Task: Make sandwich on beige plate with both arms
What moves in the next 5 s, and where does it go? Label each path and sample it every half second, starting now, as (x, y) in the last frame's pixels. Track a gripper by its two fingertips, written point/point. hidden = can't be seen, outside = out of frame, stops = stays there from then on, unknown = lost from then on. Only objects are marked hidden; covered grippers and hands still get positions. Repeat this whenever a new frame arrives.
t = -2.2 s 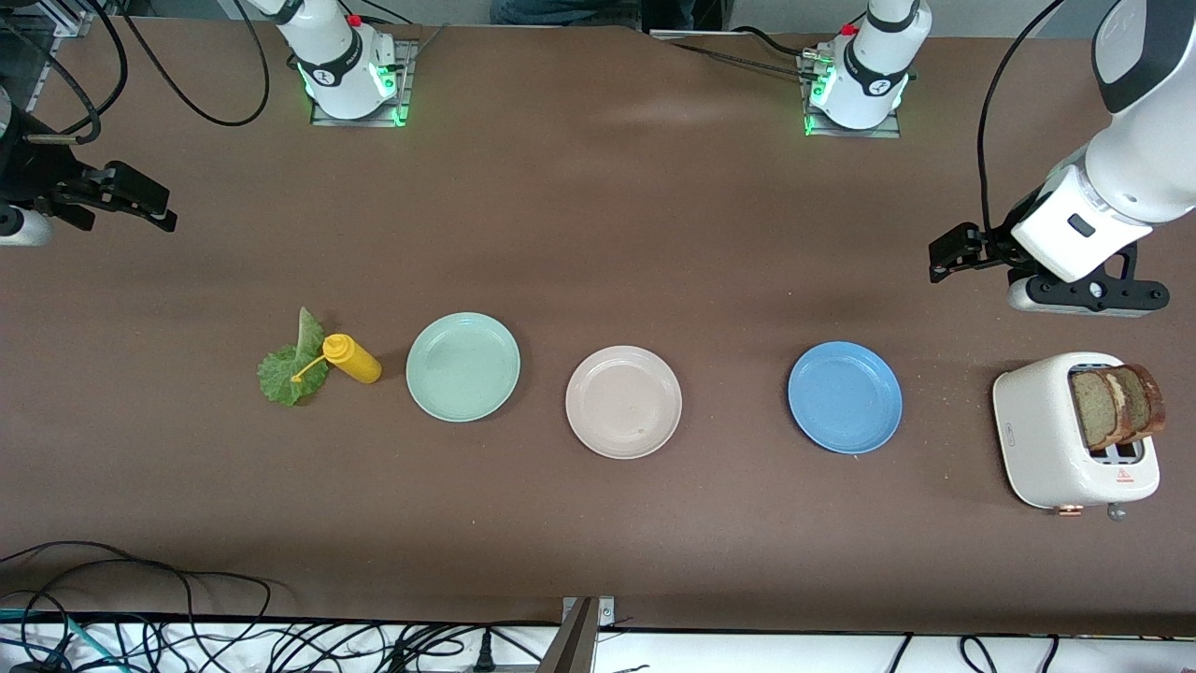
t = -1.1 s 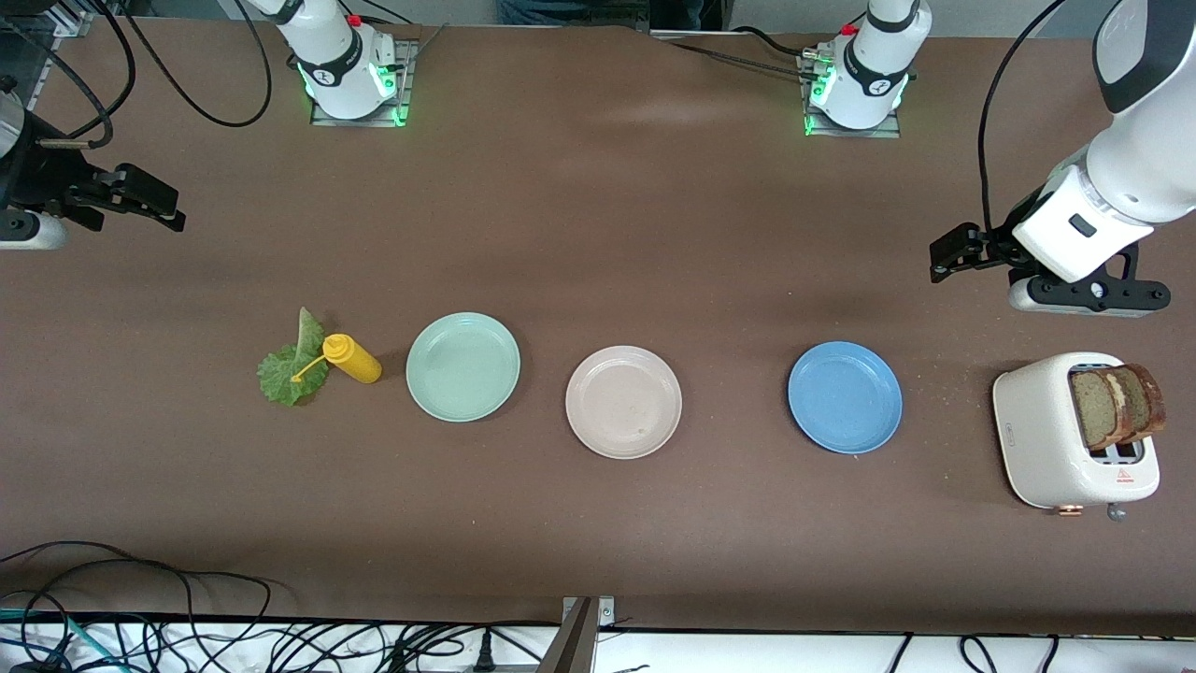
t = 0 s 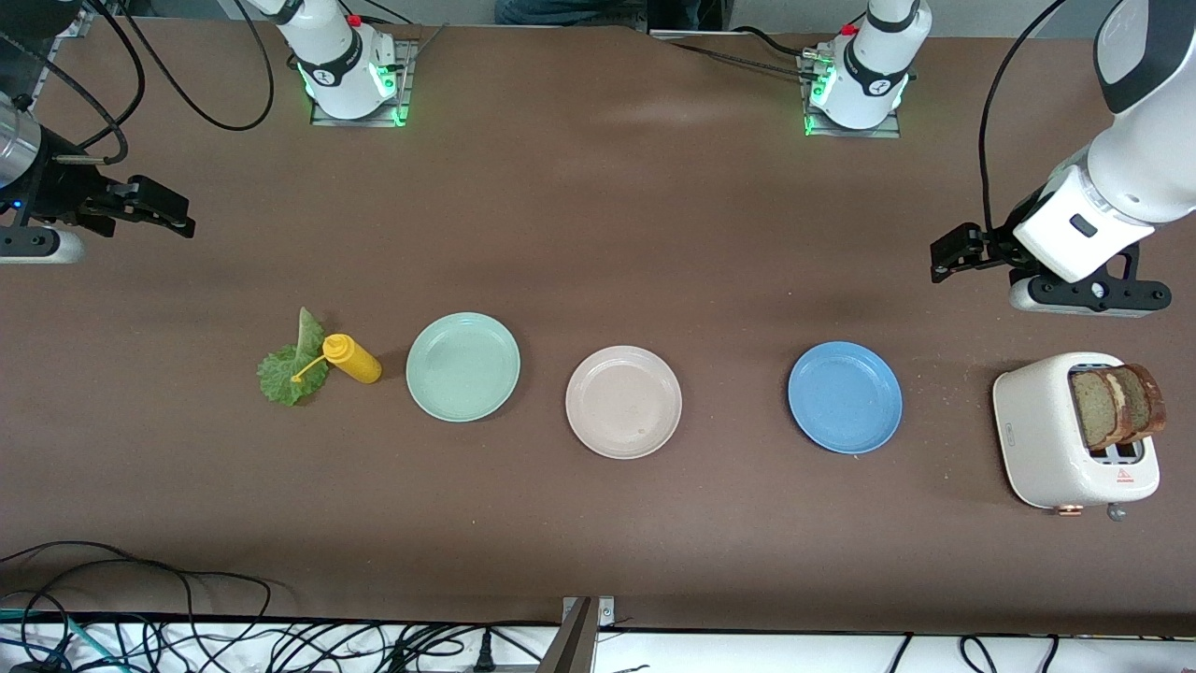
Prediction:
robot's left gripper: (936, 275)/(1008, 279) (924, 267)/(996, 273) (930, 268)/(1001, 273) (931, 267)/(1004, 273) (934, 267)/(1007, 273) (957, 271)/(1030, 273) (974, 273)/(1047, 274) (994, 276)/(1068, 274) (1001, 277)/(1075, 274) (1003, 276)/(1078, 274) (1022, 276)/(1097, 275)

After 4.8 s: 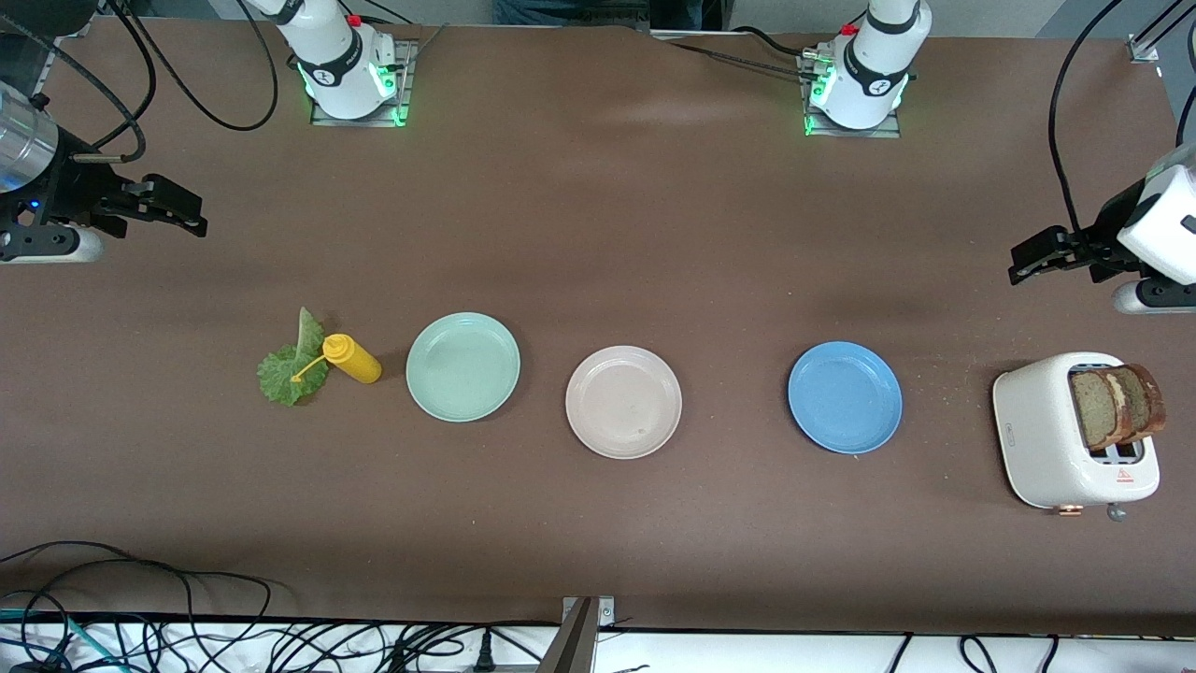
light brown bread slice: (1101, 409) (1101, 409) (1101, 409) (1101, 409) (1101, 409) (1101, 410) (1103, 412) (1106, 414) (1129, 432) (1057, 446) (888, 447)
robot's left gripper: (1014, 277)/(1089, 274) (1058, 277)/(1135, 272) (1085, 306)/(1164, 299) (1123, 347)/(1194, 339) (1097, 369)/(1163, 363) (1080, 394)/(1139, 389) (1070, 397)/(1119, 393) (1101, 400)/(1110, 400) (1156, 415)/(1165, 415) (1093, 434)/(1099, 433) (883, 419)/(888, 417)

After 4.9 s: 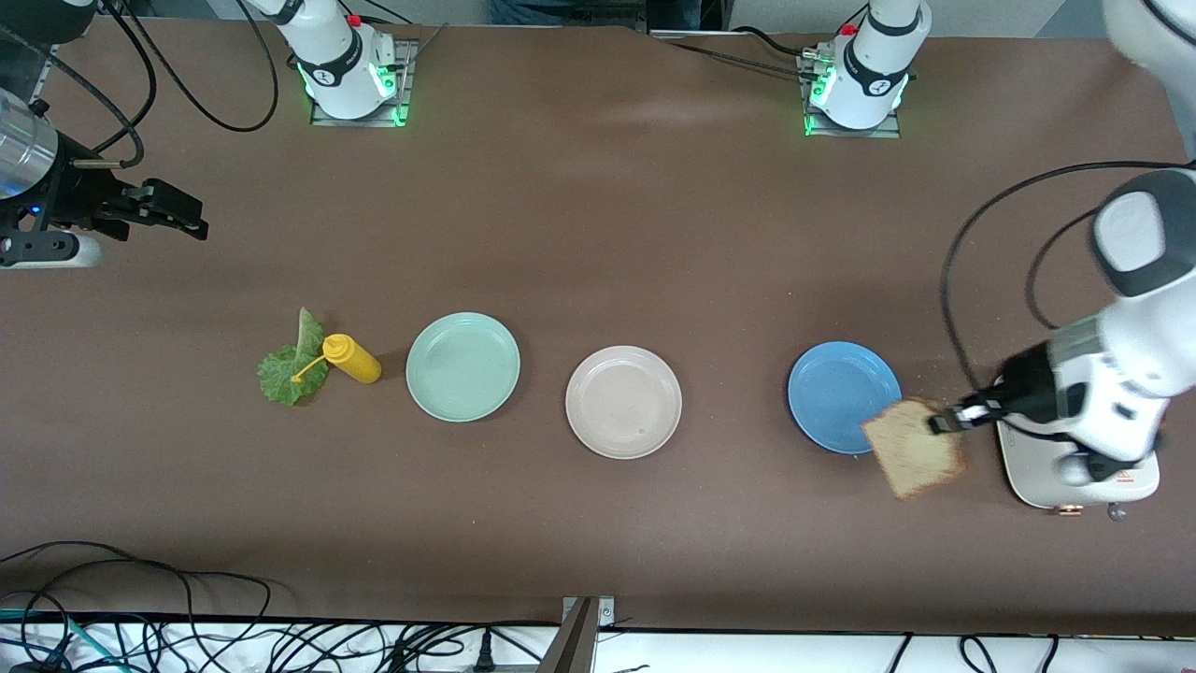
light brown bread slice: (916, 449) (750, 440) (642, 432) (613, 423) (607, 414) (610, 408) (611, 404) (624, 402) stops
robot's left gripper: (923, 425)/(928, 423) (725, 411)/(728, 409) (647, 421)/(651, 419) (616, 407)/(619, 405) (615, 402)/(618, 401) (615, 385)/(619, 384) (611, 389)/(624, 383) (627, 390)/(657, 378) (688, 401)/(718, 388) (796, 423)/(834, 409) (902, 412)/(962, 397)
robot's right gripper: (128, 234)/(201, 233) (128, 234)/(201, 233) (128, 234)/(201, 233) (125, 234)/(197, 234) (125, 234)/(197, 234) (121, 234)/(193, 234) (121, 234)/(193, 234) (120, 234)/(192, 234) (125, 235)/(196, 235) (129, 237)/(199, 238) (148, 276)/(213, 280)

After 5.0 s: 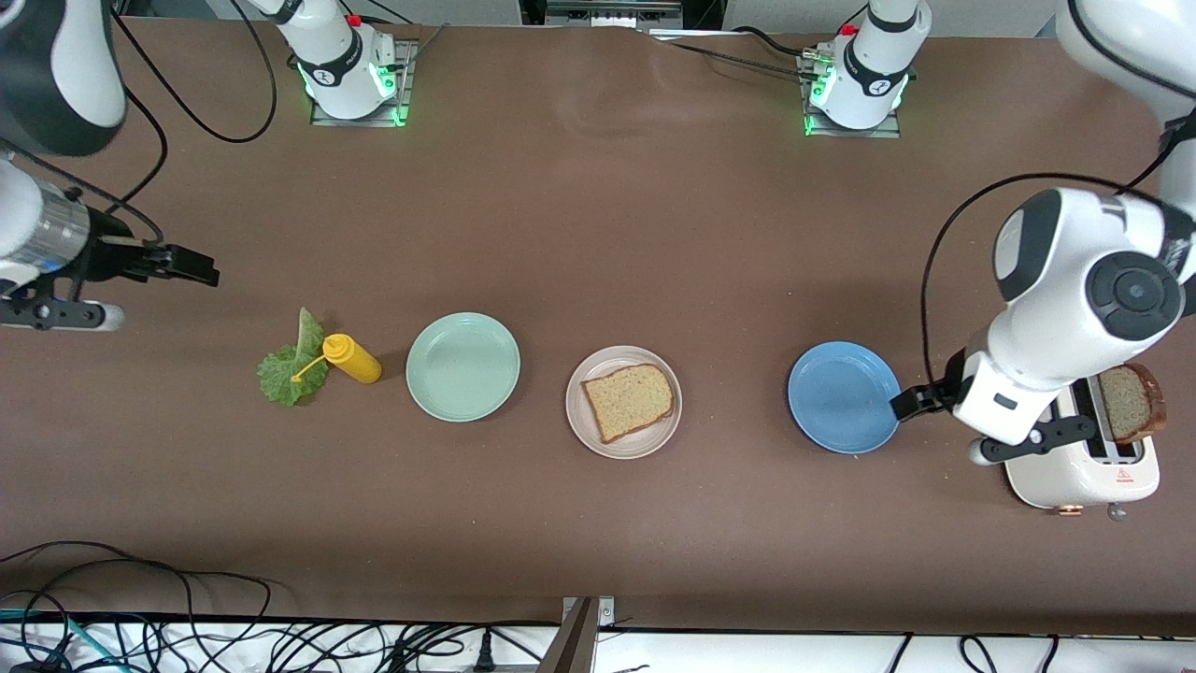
green lettuce leaf: (293, 366) (293, 366) (293, 366) (292, 369) (290, 375) (269, 381) (225, 374) (334, 384) (443, 394) (540, 402) (601, 397)
robot's left gripper: (903, 411)/(964, 396) (959, 368)/(1026, 359) (958, 358)/(1025, 349) stops
robot's right gripper: (149, 277)/(214, 281) (201, 305)/(257, 310) (242, 316)/(291, 321) (272, 328)/(310, 332) (286, 341)/(291, 341) (266, 344)/(267, 344) (217, 333)/(219, 333) (272, 315)/(275, 316) (445, 345)/(447, 346) (586, 373)/(587, 374) (628, 372)/(629, 373)

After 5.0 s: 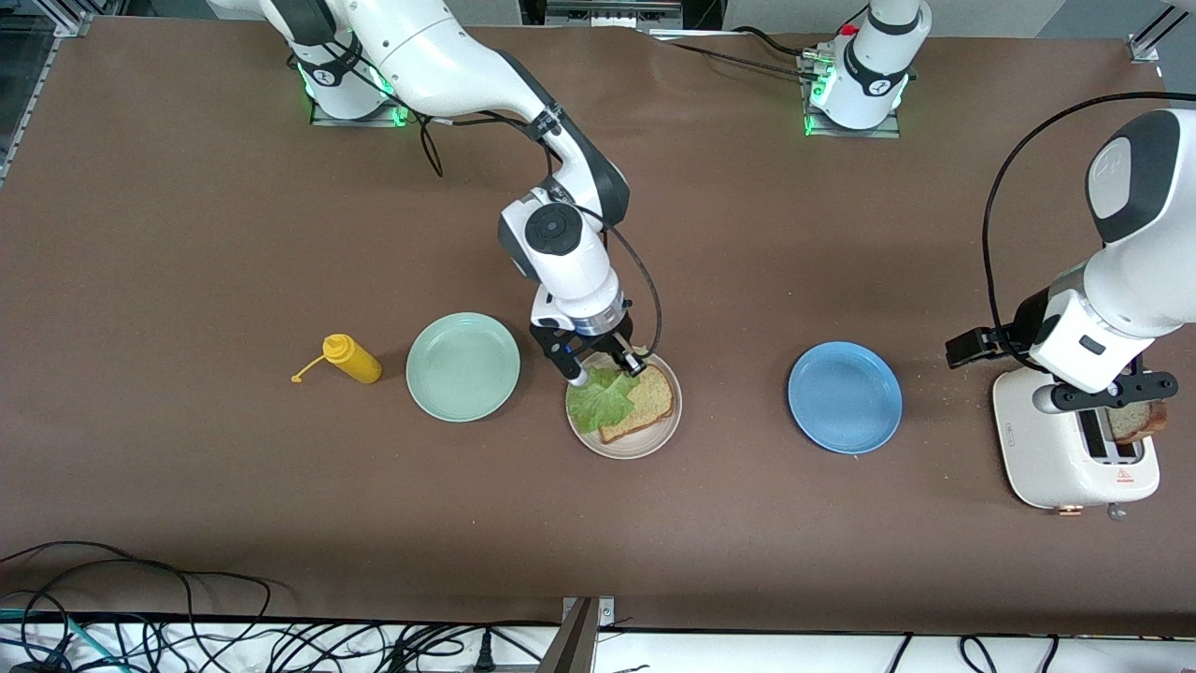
dark-crusted bread slice: (1129, 404) (1129, 404) (1129, 404) (1129, 404) (1129, 404) (1129, 404) (1129, 404) (1129, 404) (1134, 404) (1137, 405) (1154, 412)
robot's left gripper: (951, 360)/(1017, 351) (952, 360)/(1017, 351) (972, 364)/(1040, 354) (1015, 363)/(1084, 358) (1055, 367)/(1125, 366) (1100, 375)/(1171, 378) (1133, 389)/outside (1116, 397)/(1176, 399) (1136, 408)/(1165, 409) (1156, 413)/(1165, 413) outside
robot's right gripper: (629, 371)/(630, 373) (613, 358)/(636, 380) (525, 344)/(575, 369) (372, 335)/(433, 349) (236, 313)/(296, 304) (212, 327)/(256, 299) (252, 350)/(280, 308) (298, 362)/(314, 314) (335, 374)/(348, 324) (352, 376)/(361, 343) (350, 370)/(354, 353)

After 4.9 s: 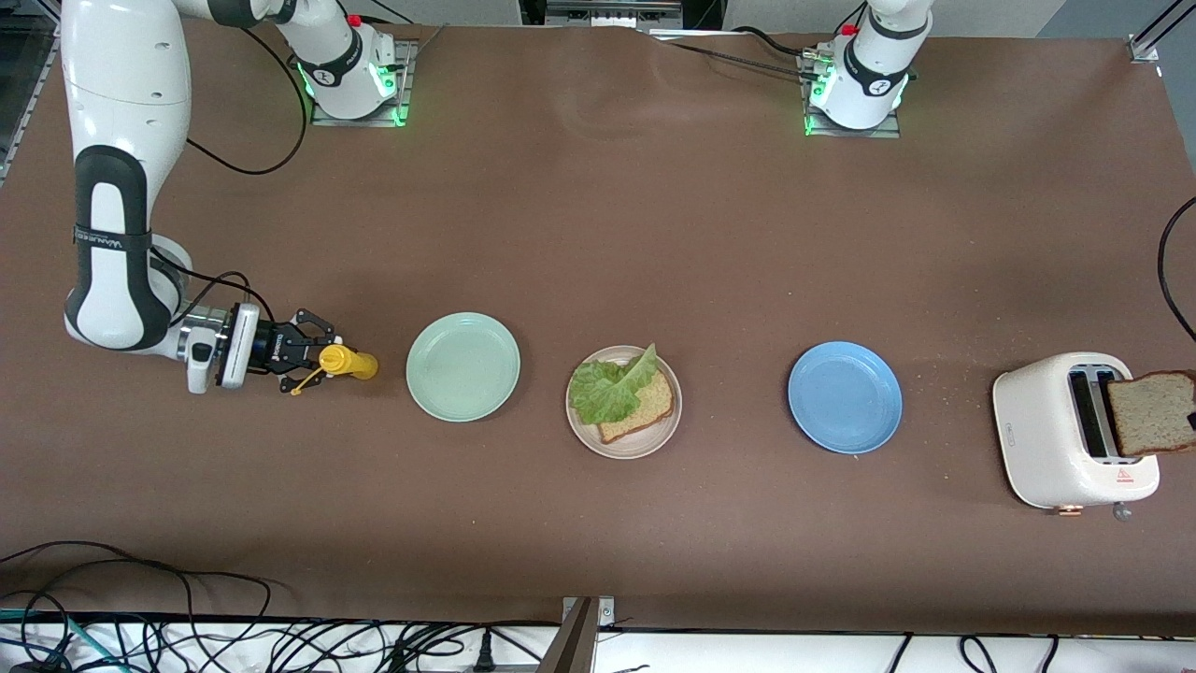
dark-crusted bread slice: (1157, 413) (1143, 408) (1129, 402) (1115, 397) (1070, 396) (1022, 395) (974, 394) (925, 394) (877, 393) (832, 390) (769, 391)
yellow mustard bottle: (348, 363) (371, 358) (394, 354) (417, 350) (404, 353) (389, 357) (373, 361) (358, 364) (342, 368) stops
robot's left gripper: outside outside (1185, 393)/(1191, 393) (1152, 395)/(1158, 394) (1126, 396)/(1132, 395) (1125, 396)/(1131, 395) (1125, 396)/(1131, 395) (1123, 396)/(1129, 395) (1107, 397)/(1113, 396) (818, 384)/(823, 382) (791, 395)/(796, 393)
robot's right gripper: (352, 369)/(356, 351) (337, 373)/(338, 366) (359, 384)/(361, 379) (430, 367)/(434, 362) (510, 334)/(512, 331) (506, 341)/(507, 338) (471, 352)/(474, 348) (432, 360)/(435, 355) (357, 368)/(358, 363) stops

